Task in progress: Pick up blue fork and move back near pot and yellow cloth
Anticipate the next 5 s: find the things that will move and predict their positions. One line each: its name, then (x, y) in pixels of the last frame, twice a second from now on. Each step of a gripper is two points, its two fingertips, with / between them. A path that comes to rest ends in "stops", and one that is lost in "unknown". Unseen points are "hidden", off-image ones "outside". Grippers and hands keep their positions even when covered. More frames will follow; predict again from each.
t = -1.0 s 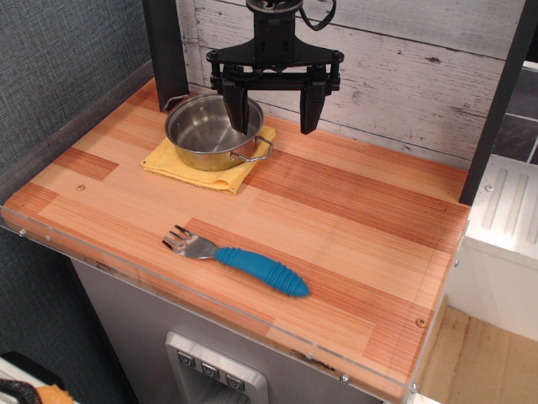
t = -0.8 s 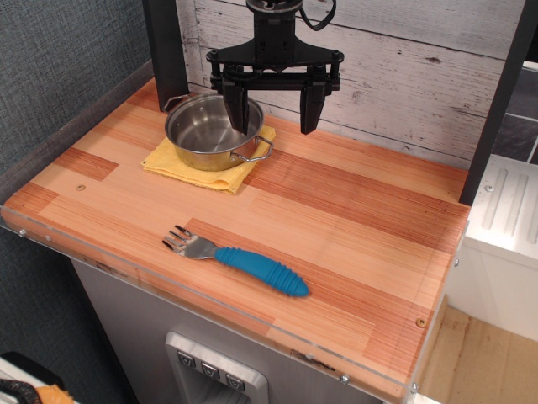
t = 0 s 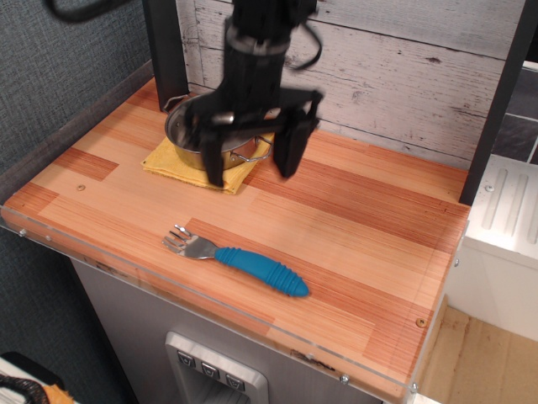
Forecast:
fork with blue handle: (240, 260) (240, 260) (240, 260) (242, 259) (251, 252) (255, 246) (297, 207) (347, 181) (374, 175) (380, 180) (378, 181)
black robot gripper: (217, 186)/(286, 177) (221, 256)/(275, 224) (239, 279)/(282, 238) (245, 290)/(281, 253) (257, 282)/(277, 260) (263, 275)/(282, 252) (304, 235)/(320, 214) (356, 209)/(370, 189) (383, 200)/(398, 181) (386, 204)/(403, 183) (373, 207)/(404, 174)

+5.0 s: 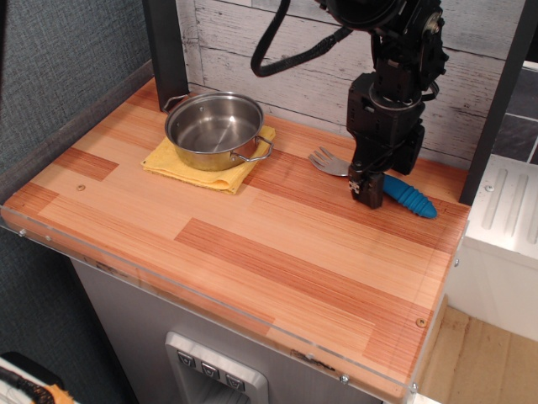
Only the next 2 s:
black robot gripper: (373, 207)/(404, 174) (333, 179)/(380, 152) (270, 157)/(337, 138) (158, 145)/(231, 130) (93, 146)/(164, 134)

